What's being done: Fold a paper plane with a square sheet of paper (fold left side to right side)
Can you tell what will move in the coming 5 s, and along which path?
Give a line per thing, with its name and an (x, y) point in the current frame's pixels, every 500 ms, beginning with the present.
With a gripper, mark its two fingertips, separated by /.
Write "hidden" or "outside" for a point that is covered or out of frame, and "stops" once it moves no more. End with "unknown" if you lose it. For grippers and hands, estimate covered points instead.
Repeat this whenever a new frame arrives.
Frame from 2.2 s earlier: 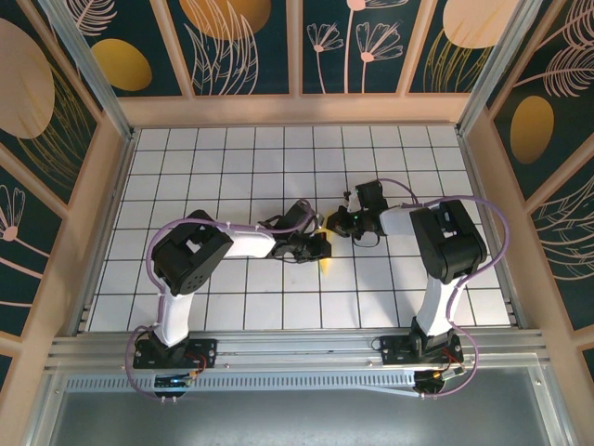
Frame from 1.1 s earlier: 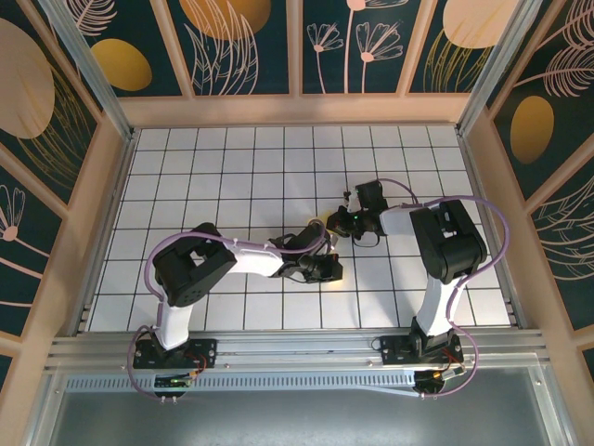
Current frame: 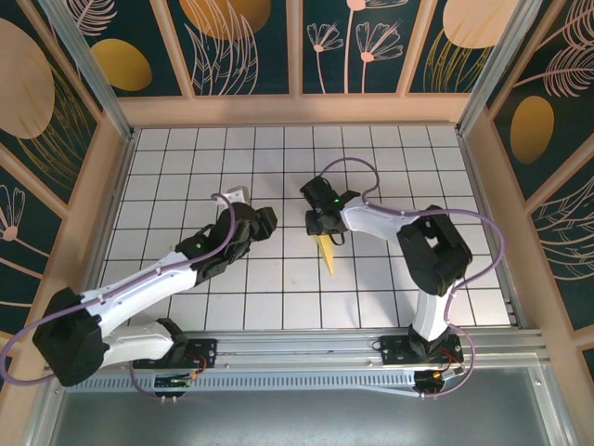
yellow folded paper plane: (325, 237) (328, 238) (328, 234) (331, 220) (334, 205) (329, 206) (329, 210) (329, 212) (324, 217) (320, 227) (319, 239)
robot's left gripper: (255, 217)/(270, 213) (240, 225)/(255, 220) (237, 225)/(254, 219) (231, 214)/(253, 204) (264, 198)/(279, 192) (294, 198)/(304, 193) (309, 209)/(318, 205) (316, 206)/(317, 205) (313, 207)/(314, 207) (308, 218)/(308, 218) (308, 227)/(309, 227)
robot's right gripper: (314, 226)/(329, 225) (319, 231)/(332, 228) (329, 231)/(332, 230) (338, 206)/(338, 206) (341, 196)/(341, 196) (336, 198)/(336, 198) (336, 202)/(336, 202) (336, 205)/(336, 205) (337, 206)/(337, 206) (342, 200)/(349, 203) (326, 236)/(335, 239)

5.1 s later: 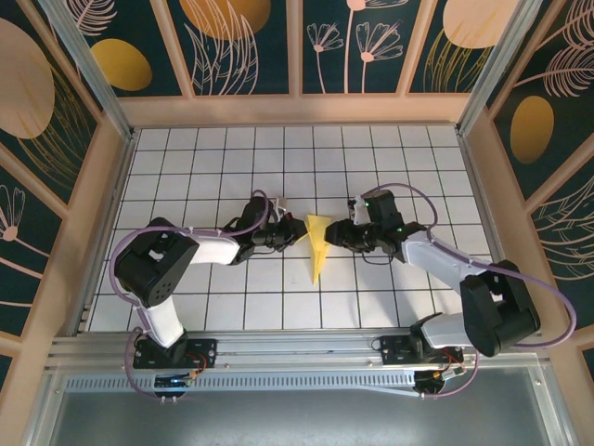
yellow folded paper plane: (318, 242) (318, 243) (319, 239) (320, 233) (321, 226) (325, 218) (329, 214) (329, 210) (328, 206) (328, 209) (328, 212)
robot's left gripper: (309, 231)/(309, 230) (307, 233)/(307, 233) (306, 233)/(307, 233) (306, 233)/(307, 232) (299, 230)/(302, 227) (264, 218)/(275, 211) (254, 232)/(266, 225) stops
robot's right gripper: (324, 237)/(334, 241) (320, 247)/(330, 250) (316, 252)/(327, 255) (316, 256)/(321, 257) (316, 250)/(316, 250) (326, 229)/(326, 229) (328, 224)/(328, 224) (327, 220)/(327, 220) (330, 219)/(330, 219) (327, 222)/(329, 222) (325, 223)/(330, 222)

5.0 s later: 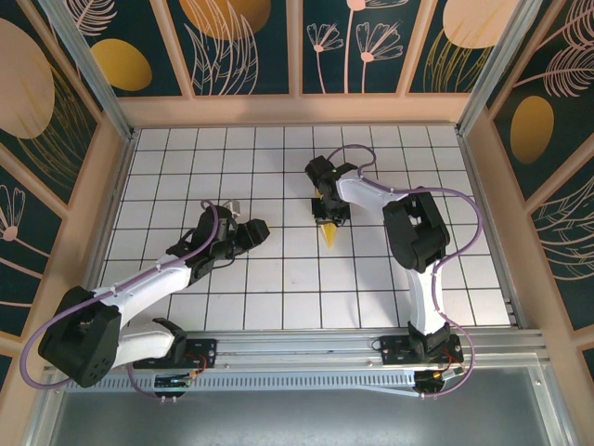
yellow folded paper plane: (328, 212) (326, 202) (325, 191) (323, 181) stops
robot's left gripper: (254, 236)/(267, 229) (254, 236)/(267, 229) (250, 235)/(265, 227) (245, 230)/(261, 223) (244, 232)/(260, 225) (244, 231)/(260, 224) (243, 221)/(262, 213) (236, 215)/(259, 205) (180, 197)/(211, 181) (154, 192)/(189, 180) (148, 206)/(182, 194)
robot's right gripper: (325, 223)/(330, 222) (323, 224)/(327, 224) (327, 221)/(327, 221) (324, 189)/(324, 189) (320, 193)/(321, 193) (317, 194)/(323, 194) (317, 195)/(325, 195) (315, 189)/(326, 189) (358, 177)/(378, 179) (413, 201)/(444, 211) (407, 204)/(437, 210)

